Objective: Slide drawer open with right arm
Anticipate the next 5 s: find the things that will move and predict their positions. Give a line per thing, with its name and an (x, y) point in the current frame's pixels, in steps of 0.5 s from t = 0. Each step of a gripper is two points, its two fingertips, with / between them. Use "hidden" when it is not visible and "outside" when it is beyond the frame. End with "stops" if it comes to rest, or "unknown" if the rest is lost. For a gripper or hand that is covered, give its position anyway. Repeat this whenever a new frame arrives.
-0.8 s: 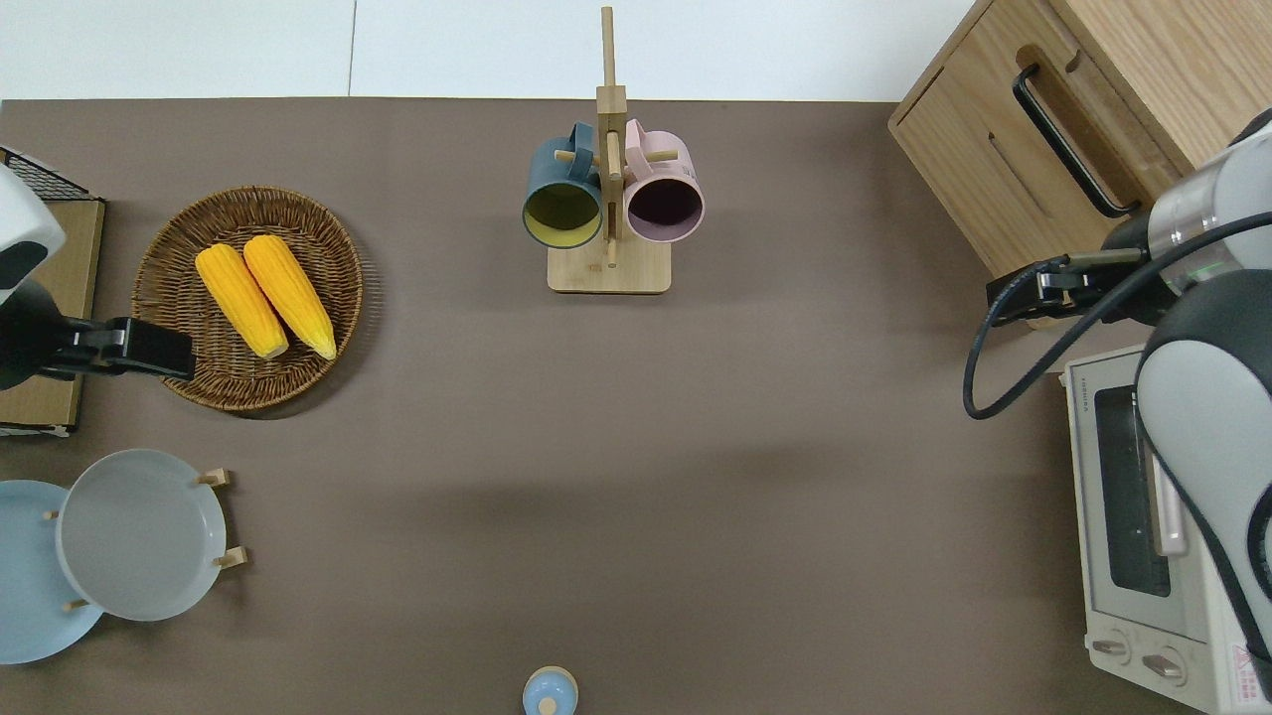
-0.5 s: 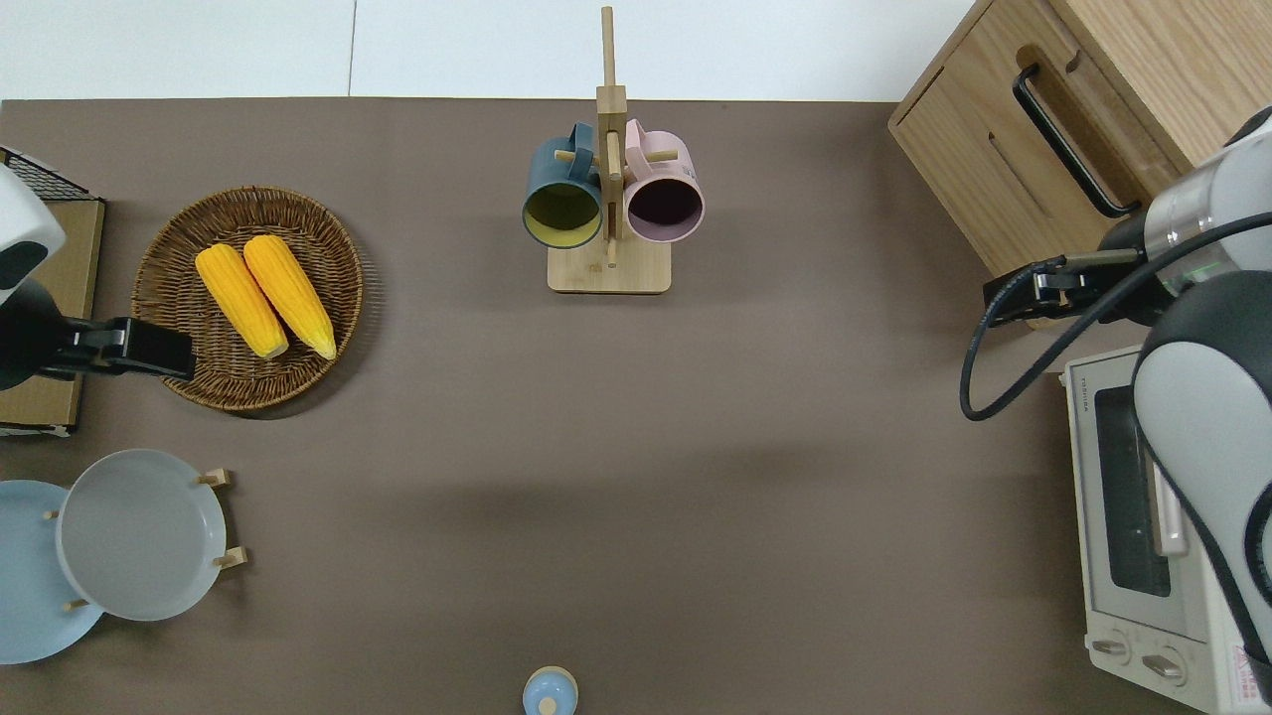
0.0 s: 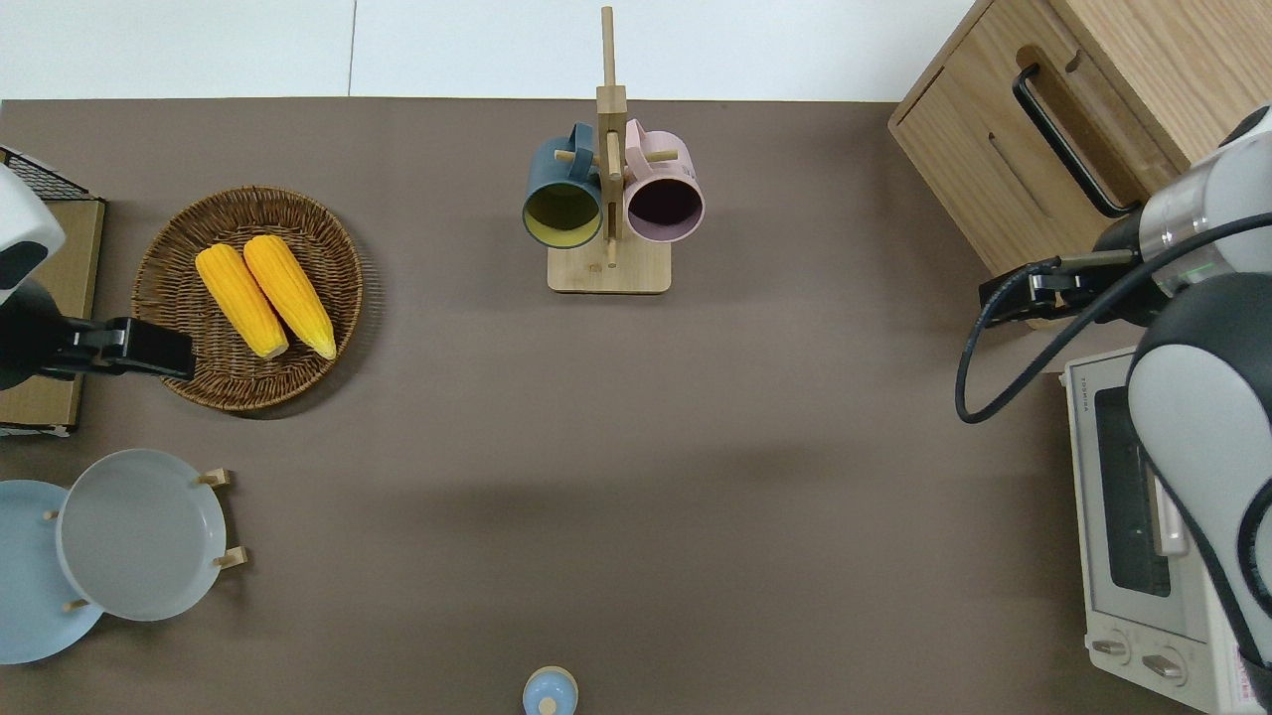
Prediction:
wooden drawer with black handle: (1187, 79) (1187, 79) (1187, 79) (1187, 79) (1187, 79) (1187, 79) (1187, 79) (1187, 79) (1187, 79) (1175, 87) (1152, 100)
right gripper: (982, 290)/(986, 312) (993, 288)/(997, 310) (1028, 283)/(1029, 305) (1098, 243)/(1092, 260) (1100, 184)/(1090, 201) (1094, 142)/(1082, 159) (1095, 131)/(1083, 146) (1090, 130)/(1079, 145) (1085, 130)/(1076, 142) (1070, 137)/(1064, 147) (1045, 150)/(1039, 160)

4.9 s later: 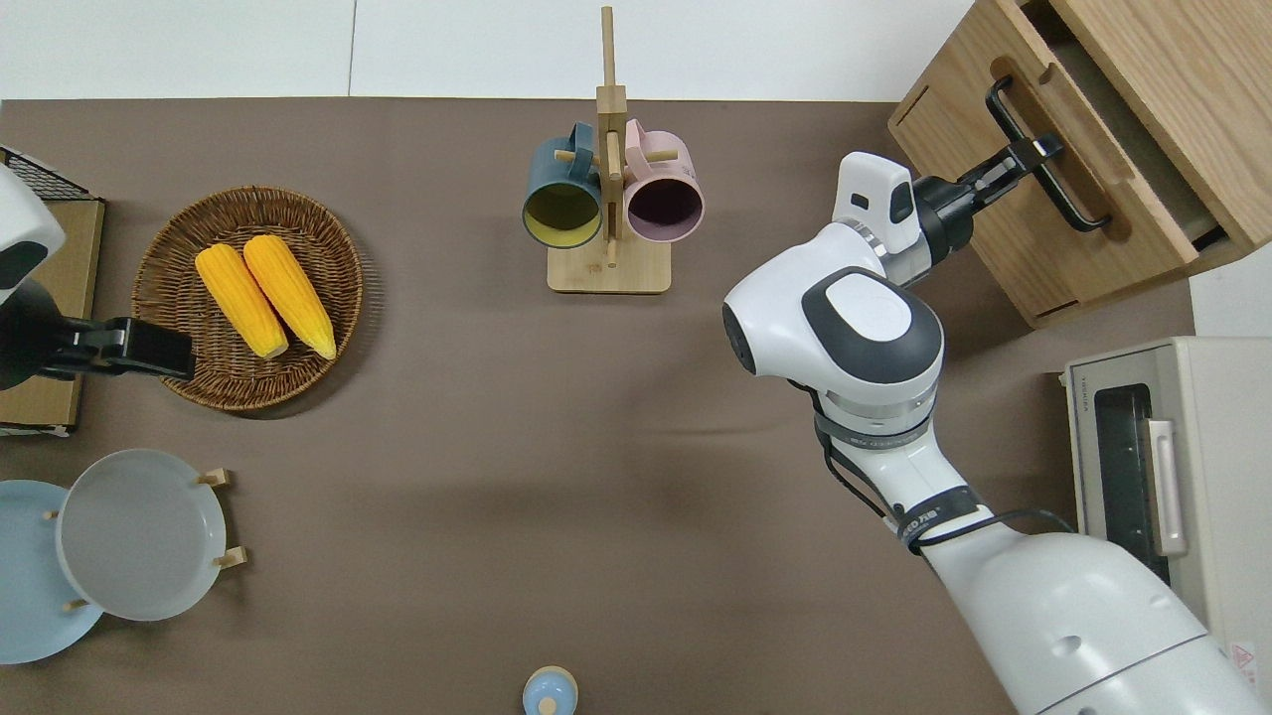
wooden drawer with black handle: (1161, 95) (1095, 134) (1030, 171) (992, 191) stops
right gripper: (1055, 145)/(1049, 155) (980, 184)/(975, 195) (906, 223)/(902, 235) (859, 250)/(857, 260) (837, 251)/(837, 263) (823, 265)/(823, 277) (811, 285)/(811, 298) (798, 305)/(798, 318) (907, 303)/(904, 321) (984, 299)/(983, 319) (987, 274)/(990, 299)

